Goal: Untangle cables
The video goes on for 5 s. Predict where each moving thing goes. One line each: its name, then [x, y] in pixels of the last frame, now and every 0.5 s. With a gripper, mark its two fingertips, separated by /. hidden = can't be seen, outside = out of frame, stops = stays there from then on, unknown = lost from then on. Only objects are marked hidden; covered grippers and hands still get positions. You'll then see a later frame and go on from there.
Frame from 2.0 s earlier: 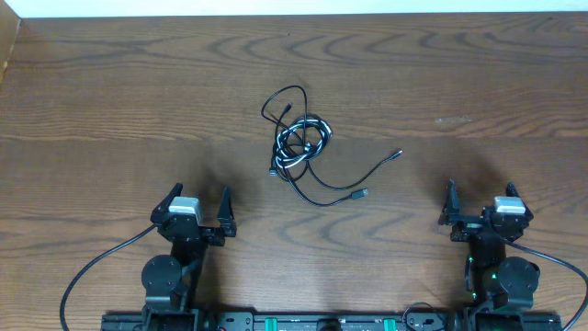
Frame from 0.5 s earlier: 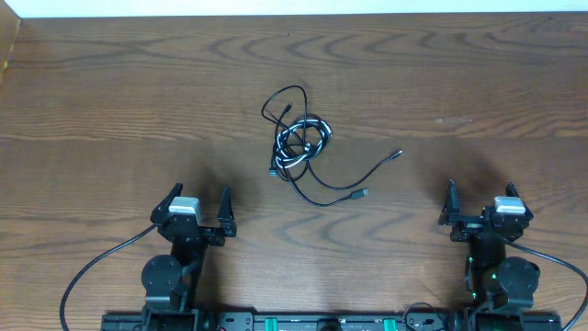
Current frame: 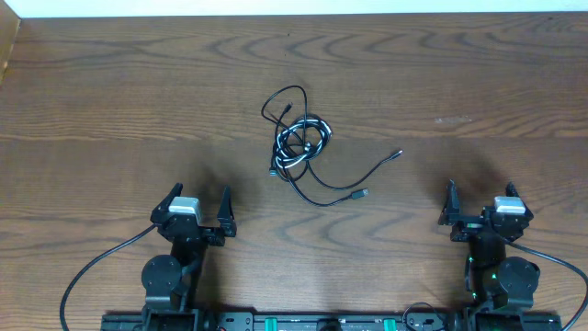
robot's left gripper: [184, 184]/[229, 189] [184, 184]/[229, 189] [184, 183]/[229, 188] [185, 172]/[233, 183] [183, 170]/[232, 182] [184, 170]/[232, 182] [189, 145]/[238, 160] [221, 121]/[264, 135] [255, 111]/[295, 128] [262, 117]/[298, 130] [264, 126]/[298, 137]

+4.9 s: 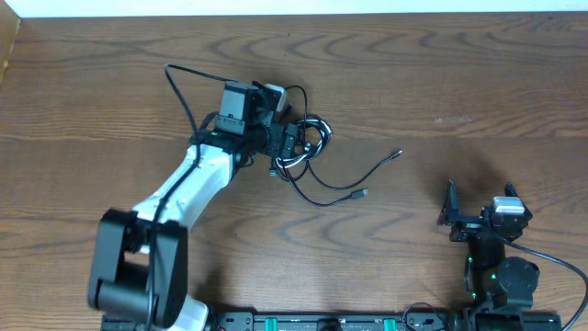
black cable: [305, 149] [305, 149] [305, 149] [311, 153] [317, 157] [324, 163] [330, 167] [335, 161] [342, 154] [349, 158] [355, 161]
white cable: [302, 143] [302, 143] [302, 145] [305, 147] [308, 150] [315, 157] [321, 163] [326, 156] [334, 149] [344, 155] [353, 160]
robot's left gripper: [265, 124]/[300, 135] [264, 133]/[292, 141] [270, 139]/[288, 143] [277, 142]/[279, 142] [295, 130]/[297, 130] [311, 142]/[312, 142] [316, 150]/[318, 150] [319, 142]/[320, 141] [330, 120]/[331, 120] [341, 125]/[342, 124] [358, 137]/[359, 138]
robot's right gripper: [450, 183]/[503, 185] [450, 183]/[503, 185] [450, 183]/[503, 185] [450, 183]/[503, 185] [450, 183]/[503, 185] [450, 183]/[503, 185] [445, 183]/[495, 184] [416, 195]/[429, 196] [408, 202]/[420, 201] [405, 188]/[413, 189] [399, 183]/[400, 194]

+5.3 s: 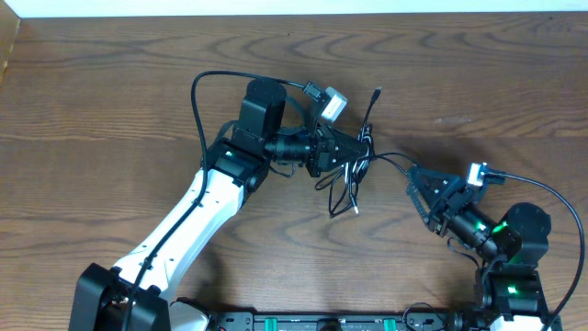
black cable: [359, 164] [360, 170] [361, 177] [345, 159] [338, 153] [343, 154] [351, 158] [354, 164] [356, 172] [357, 179] [348, 187]
white cable: [358, 164] [357, 169] [356, 174] [335, 153] [324, 147] [330, 152] [340, 158] [343, 160] [343, 157] [344, 155] [337, 160]
robot's left gripper: [366, 149]/[367, 150] [368, 155]/[368, 156] [370, 156]/[371, 157] [343, 117]/[344, 117] [311, 122]/[312, 121] [322, 128]/[322, 127] [337, 138]/[337, 136] [331, 100]/[332, 98] [295, 84]/[295, 82] [282, 98]/[282, 96] [247, 107]/[247, 105]
robot's right gripper: [410, 170]/[407, 186] [396, 172]/[396, 177] [367, 175]/[370, 178] [371, 187]/[394, 194] [365, 199]/[382, 213] [361, 187]/[376, 212] [365, 163]/[373, 184] [365, 183]/[365, 183] [419, 207]/[419, 207] [459, 217]/[459, 217] [461, 202]/[461, 202]

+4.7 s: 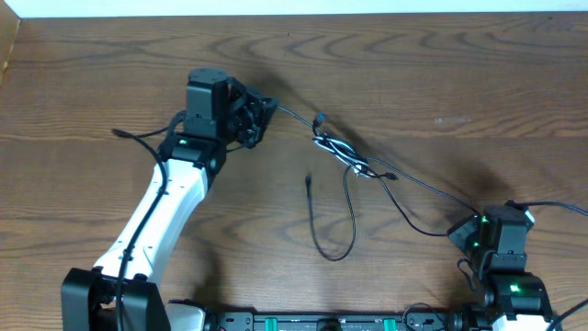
black cable: [357, 182] [342, 191] [336, 198] [340, 198] [343, 197] [343, 196] [340, 195] [338, 194] [338, 194] [332, 194] [332, 164]
white cable: [344, 154] [332, 164] [329, 174] [332, 174] [335, 174] [335, 174] [333, 174] [332, 174] [332, 174] [326, 178] [326, 140]
robot's left gripper: [271, 101]/[271, 99] [247, 114]/[247, 113] [260, 133]/[271, 111] [257, 142]/[285, 126] [289, 155]/[320, 154] [294, 166]/[324, 173] [296, 168]/[316, 173] [296, 168]/[315, 173] [298, 173]/[317, 178] [305, 173]/[307, 173] [298, 121]/[300, 121]
robot's right gripper: [470, 224]/[470, 224] [424, 180]/[424, 180] [414, 199]/[414, 199] [416, 205]/[417, 205] [428, 206]/[431, 207] [428, 206]/[433, 207] [427, 206]/[434, 208] [425, 209]/[435, 212] [424, 212]/[435, 217] [423, 212]/[435, 218] [413, 207]/[425, 213]

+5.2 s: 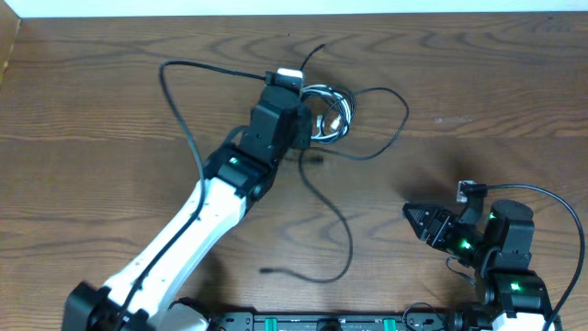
black cable: [334, 143] [345, 150] [350, 174] [352, 177] [347, 183] [339, 181] [337, 181] [337, 189] [343, 193] [332, 180] [325, 172]
white cable: [327, 114] [336, 123] [345, 154] [353, 161] [351, 164] [345, 159] [338, 162] [342, 172] [352, 175] [338, 159] [326, 149]
robot's left gripper: [295, 104]/[297, 104] [309, 113]/[311, 113] [320, 142]/[321, 143] [332, 160]/[334, 160] [324, 163]/[325, 162] [324, 162]/[325, 161] [316, 160]/[317, 159] [323, 169]/[324, 168] [333, 168]/[334, 168] [333, 140]/[333, 140] [311, 128]/[311, 128]
robot's right gripper: [405, 207]/[416, 213] [377, 203]/[390, 202] [373, 198]/[384, 197] [371, 200]/[380, 203] [371, 201]/[379, 204] [366, 195]/[373, 197] [357, 193]/[363, 193] [363, 184]/[369, 187] [374, 198]/[374, 198] [382, 214]/[382, 214] [363, 194]/[370, 197]

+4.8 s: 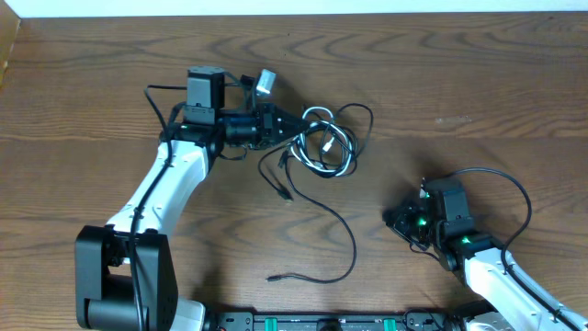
black cable: [322, 168] [329, 176] [333, 181] [330, 170] [330, 165] [334, 170] [341, 177] [348, 186] [354, 194] [349, 186] [357, 182]
white cable: [322, 144] [330, 155] [336, 160] [329, 149] [326, 142] [333, 146] [343, 154] [356, 170] [367, 184] [358, 175] [369, 168]
robot's left gripper: [309, 126]/[309, 126] [317, 137]/[318, 136] [329, 146]/[330, 145] [319, 131]/[320, 130] [316, 128]/[316, 128] [323, 132]/[323, 132] [340, 144]/[340, 144] [355, 156]/[355, 156] [331, 135]/[331, 135] [322, 130]/[322, 130] [321, 129]/[323, 129]
robot's right gripper: [384, 215]/[384, 215] [356, 186]/[362, 186] [369, 191]/[369, 191] [389, 205]/[389, 205] [357, 192]/[362, 191] [346, 192]/[351, 187] [356, 168]/[362, 174] [361, 181]/[361, 181] [379, 197]/[379, 197] [362, 178]/[362, 178] [373, 172]/[373, 172]

